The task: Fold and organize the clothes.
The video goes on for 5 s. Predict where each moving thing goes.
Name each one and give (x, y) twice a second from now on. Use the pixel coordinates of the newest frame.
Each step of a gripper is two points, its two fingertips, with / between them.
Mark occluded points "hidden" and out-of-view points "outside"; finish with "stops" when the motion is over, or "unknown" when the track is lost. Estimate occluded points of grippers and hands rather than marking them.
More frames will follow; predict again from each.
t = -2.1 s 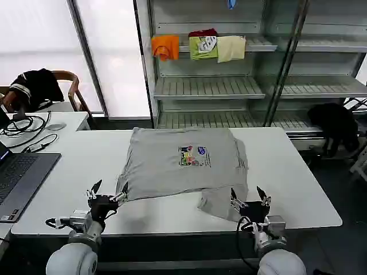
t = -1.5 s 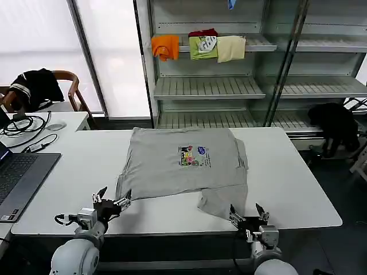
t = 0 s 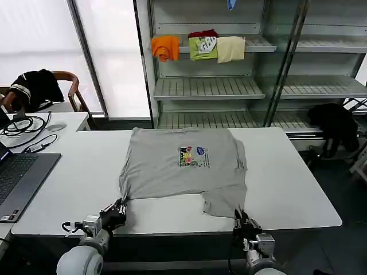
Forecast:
grey printed T-shirt: (187, 166) (186, 165) (185, 160) (184, 155) (183, 151) stops
robot's left gripper: (126, 200)/(127, 200) (124, 195)/(125, 195) (124, 177)/(124, 177) (121, 164)/(122, 164) (123, 154)/(124, 154) (127, 148)/(127, 148) (120, 148)/(137, 147) (121, 150)/(138, 149) (116, 150)/(134, 149) (114, 153)/(133, 153) (118, 160)/(137, 161)
robot's right gripper: (237, 210)/(237, 210) (239, 193)/(239, 193) (240, 172)/(240, 172) (239, 154)/(239, 154) (233, 138)/(233, 138) (226, 134)/(226, 134) (213, 136)/(231, 135) (211, 138)/(229, 139) (217, 139)/(235, 141) (226, 142)/(245, 143) (234, 148)/(254, 149)

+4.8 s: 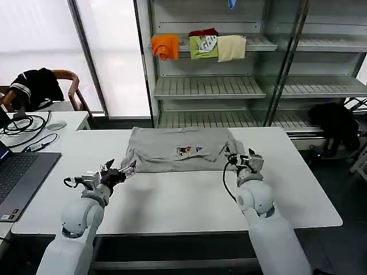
grey printed T-shirt: (183, 150) (183, 150) (183, 150) (183, 150) (183, 150) (184, 151) (185, 153) (187, 162) (190, 171) (193, 181) (193, 187)
robot's left gripper: (117, 159)/(135, 159) (116, 162)/(135, 163) (115, 163)/(133, 163) (112, 163)/(129, 163) (116, 166)/(126, 166) (124, 168)/(124, 168) (126, 168)/(126, 168) (125, 167)/(125, 167) (124, 180)/(124, 180) (121, 198)/(121, 198) (110, 209)/(132, 211)
robot's right gripper: (231, 146)/(251, 147) (234, 152)/(253, 152) (234, 154)/(252, 153) (232, 158)/(250, 157) (239, 162)/(239, 162) (237, 166)/(237, 166) (239, 168)/(239, 168) (244, 172)/(244, 172) (251, 184)/(251, 184) (249, 200)/(272, 201) (254, 202)/(279, 205)

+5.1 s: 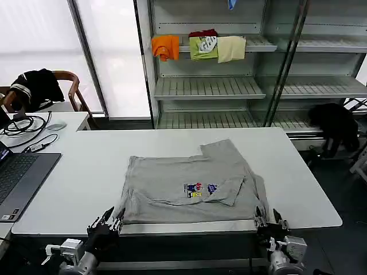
robot's left gripper: (109, 208)/(131, 210) (104, 191)/(128, 193) (112, 170)/(134, 173) (116, 151)/(135, 155) (122, 141)/(139, 145) (125, 147)/(141, 150) (126, 151)/(141, 154) (132, 155)/(133, 155) (134, 158)/(135, 158) (136, 158)/(137, 158) (135, 149)/(135, 149)
robot's right gripper: (258, 199)/(282, 203) (257, 181)/(280, 184) (246, 153)/(267, 154) (233, 125)/(252, 122) (229, 123)/(246, 119) (222, 132)/(237, 129) (218, 138)/(233, 135) (220, 141)/(229, 139) (227, 144)/(227, 144) (229, 143)/(229, 143) (230, 128)/(230, 128)

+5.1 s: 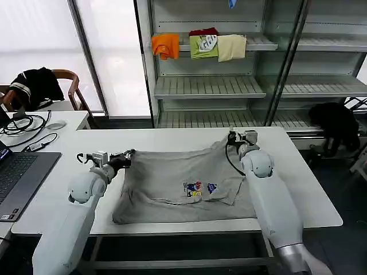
grey printed T-shirt: (193, 185) (193, 186) (193, 192) (193, 196) (193, 198) (193, 199) (193, 199) (193, 199) (193, 199) (182, 198) (163, 197)
robot's left gripper: (134, 149)/(135, 149) (130, 153)/(130, 153) (133, 165)/(134, 165) (135, 179)/(135, 179) (127, 182)/(145, 188) (125, 176)/(144, 182) (121, 178)/(141, 181) (123, 187)/(142, 188) (136, 193)/(136, 193) (134, 193)/(134, 193) (103, 184)/(103, 184)
robot's right gripper: (231, 127)/(231, 127) (238, 132)/(238, 132) (250, 152)/(250, 152) (255, 173)/(255, 173) (248, 184)/(261, 183) (246, 188)/(266, 187) (264, 169)/(287, 170) (265, 167)/(289, 168) (267, 167)/(290, 167) (268, 163)/(291, 164) (263, 159)/(286, 160)

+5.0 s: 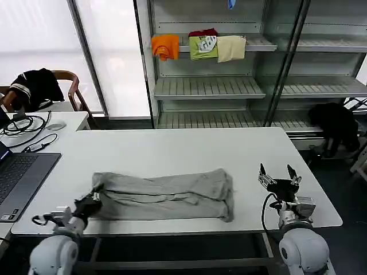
grey printed T-shirt: (163, 197) (95, 190) (89, 188) (99, 189) (110, 190) (116, 190) stops
robot's left gripper: (103, 184)/(103, 184) (31, 166)/(32, 166) (38, 160)/(38, 160) (98, 171)/(98, 171) (125, 174)/(125, 174) (127, 173)/(146, 179) (151, 175)/(170, 178) (136, 164)/(155, 165) (97, 167)/(116, 166) (83, 178)/(102, 175) (83, 184)/(102, 182)
robot's right gripper: (263, 159)/(286, 160) (264, 159)/(287, 159) (266, 162)/(290, 163) (268, 170)/(292, 171) (266, 176)/(290, 178) (263, 178)/(286, 180) (259, 178)/(282, 179) (251, 174)/(274, 174) (247, 172)/(269, 172) stops

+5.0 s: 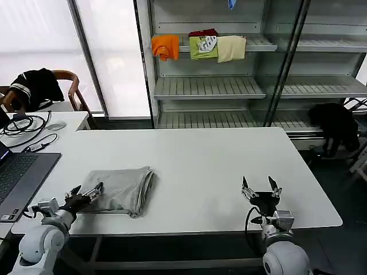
grey printed T-shirt: (115, 191) (115, 191) (114, 191) (71, 187) (60, 181) (82, 176) (119, 179) (140, 182) (145, 183) stops
robot's left gripper: (83, 184)/(102, 182) (96, 185)/(96, 185) (93, 186)/(93, 186) (54, 180)/(54, 180) (11, 162)/(11, 162) (78, 158)/(78, 158) (145, 168)/(153, 171) (165, 161)/(183, 166) (149, 153)/(169, 156) (107, 156)/(130, 160) (92, 161)/(115, 163)
robot's right gripper: (245, 174)/(267, 173) (245, 173)/(267, 173) (246, 172)/(268, 171) (245, 170)/(267, 170) (246, 171)/(268, 171) (251, 176)/(272, 176) (250, 178)/(272, 179) (242, 178)/(262, 179) (216, 170)/(234, 174) (182, 165)/(200, 169) (168, 172)/(186, 175)

